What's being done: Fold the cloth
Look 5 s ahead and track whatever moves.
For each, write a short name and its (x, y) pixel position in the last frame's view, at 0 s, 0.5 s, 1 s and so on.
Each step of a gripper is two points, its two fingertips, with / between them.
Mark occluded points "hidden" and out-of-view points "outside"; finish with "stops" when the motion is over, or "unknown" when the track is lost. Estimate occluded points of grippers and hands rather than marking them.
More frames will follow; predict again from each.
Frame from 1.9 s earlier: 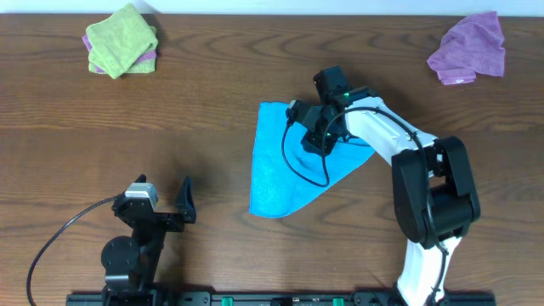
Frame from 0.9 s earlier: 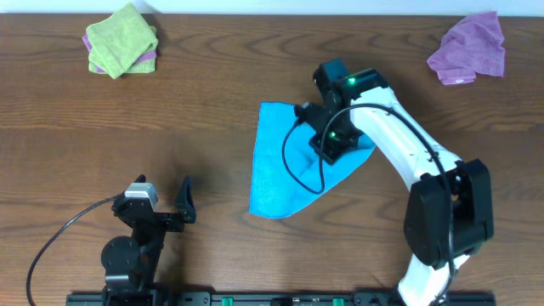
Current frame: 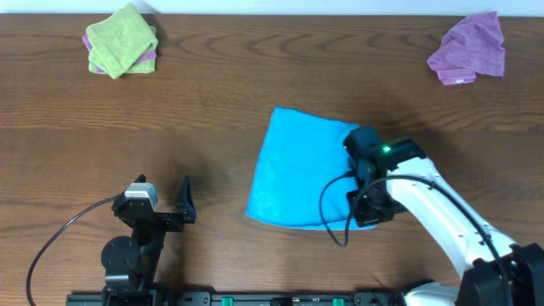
blue cloth: (310, 171) (319, 177) stops
robot's left gripper: (143, 174)/(185, 179) (143, 174)/(185, 179) (143, 174)/(185, 179) (144, 174)/(185, 178) (188, 176)/(217, 199) (196, 179)/(220, 199) (239, 153)/(261, 165) (268, 127)/(286, 136) (288, 115)/(288, 116) (284, 126)/(285, 126) (280, 128)/(281, 128)
robot's right gripper: (370, 220)/(370, 220) (366, 207)/(377, 207) (352, 185)/(352, 185) (353, 176)/(353, 176) (344, 126)/(344, 126) (354, 103)/(354, 103) (389, 119)/(389, 119) (435, 121)/(435, 121) (457, 129)/(457, 129) (448, 131)/(448, 131) (443, 136)/(443, 136)

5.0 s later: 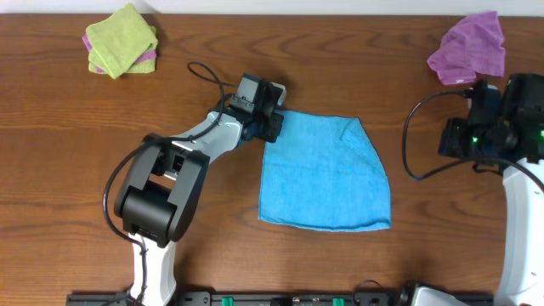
blue cloth: (322, 174) (313, 167) (309, 164) stops
robot's left gripper: (280, 128)/(281, 128) (265, 123)/(266, 123) (263, 122)/(264, 122) (263, 122)/(263, 122) (263, 121)/(263, 121) (262, 121)/(263, 121) (255, 118)/(256, 118) (234, 124)/(235, 124) (239, 187)/(240, 187) (234, 212)/(234, 212) (239, 211)/(242, 209)
robot's right gripper: (443, 136)/(443, 136) (439, 136)/(439, 136) (343, 142)/(343, 142) (326, 138)/(326, 138) (338, 136)/(338, 136) (370, 121)/(370, 121) (380, 99)/(380, 99) (401, 133)/(401, 133) (383, 210)/(383, 210) (372, 220)/(372, 220) (370, 204)/(379, 209)

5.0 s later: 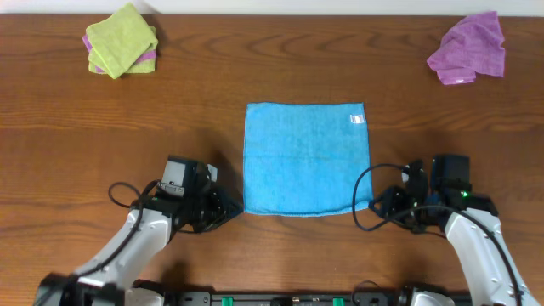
blue cloth: (307, 160) (307, 160) (307, 160) (307, 160) (307, 160) (307, 160) (307, 160) (306, 157) (308, 145) (308, 135) (307, 127)
robot's left gripper: (239, 211)/(242, 209) (245, 207)/(251, 202) (246, 209)/(252, 203) (246, 213)/(251, 206) (247, 213)/(252, 206) (247, 213)/(252, 206) (247, 213)/(252, 206) (250, 203)/(250, 202) (250, 170)/(251, 170) (248, 125)/(248, 125) (246, 99)/(246, 99)
robot's right gripper: (370, 204)/(379, 209) (366, 200)/(373, 205) (371, 200)/(377, 206) (370, 198)/(376, 204) (367, 195)/(375, 205) (364, 195)/(371, 203) (360, 198)/(365, 205) (366, 207)/(366, 207) (373, 165)/(373, 165) (362, 134)/(362, 134) (362, 94)/(362, 94)

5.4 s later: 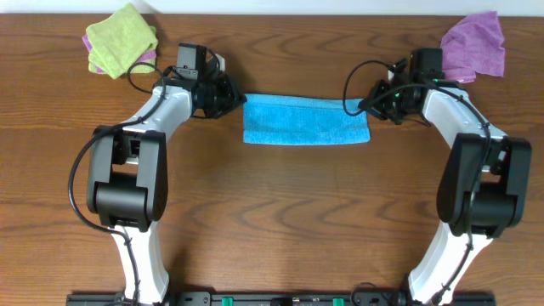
robot's left gripper: (247, 102)/(247, 102) (245, 120)/(246, 120) (243, 123)/(244, 123) (240, 120)/(245, 117) (240, 117)/(246, 116) (259, 128)/(260, 128) (255, 116)/(256, 116) (258, 127)/(258, 127) stops
robot's right gripper: (360, 106)/(360, 106) (362, 116)/(362, 116) (359, 116)/(372, 124) (359, 116)/(374, 125) (374, 117)/(391, 126) (387, 115)/(406, 121) (387, 117)/(406, 122) (385, 115)/(410, 119) (365, 124)/(384, 133) (342, 120)/(355, 128) (347, 126)/(347, 126)

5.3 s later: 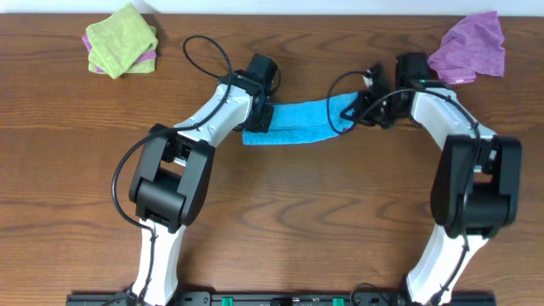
blue cloth: (300, 121) (292, 121) (283, 121) (271, 123) (264, 125) stops
robot's left gripper: (258, 127)/(259, 127) (259, 128)/(259, 128) (216, 72)/(217, 72) (187, 73)/(188, 73) stops
robot's right gripper: (341, 113)/(341, 113) (303, 116)/(303, 116) (304, 114)/(304, 114) (268, 120)/(268, 120) (263, 122)/(263, 122) (264, 127)/(264, 127) (239, 136)/(256, 131) (234, 140)/(249, 135) (246, 136)/(255, 133) (244, 138)/(244, 138) (240, 131)/(240, 131)

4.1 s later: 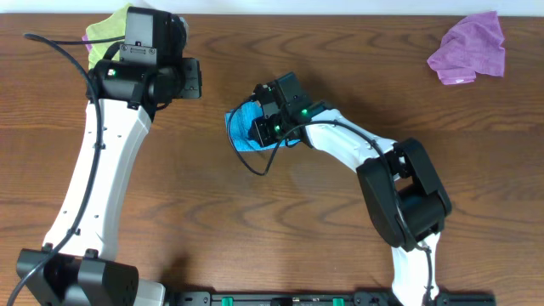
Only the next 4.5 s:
robot's left gripper: (191, 72)/(191, 72) (191, 71)/(191, 71) (191, 71)/(191, 71) (191, 71)/(191, 71) (151, 66)/(152, 66) (204, 106)/(205, 106) (231, 119)/(232, 119) (231, 120)/(231, 120) (225, 122)/(233, 121) (230, 131)/(241, 129)
robot's right gripper: (249, 135)/(252, 134) (242, 135)/(242, 135) (239, 132)/(239, 132) (228, 139)/(240, 133) (228, 123)/(248, 114) (329, 94)/(352, 84) (400, 165)/(438, 162) (385, 178)/(426, 187) (384, 186)/(424, 195) (384, 186)/(424, 196)

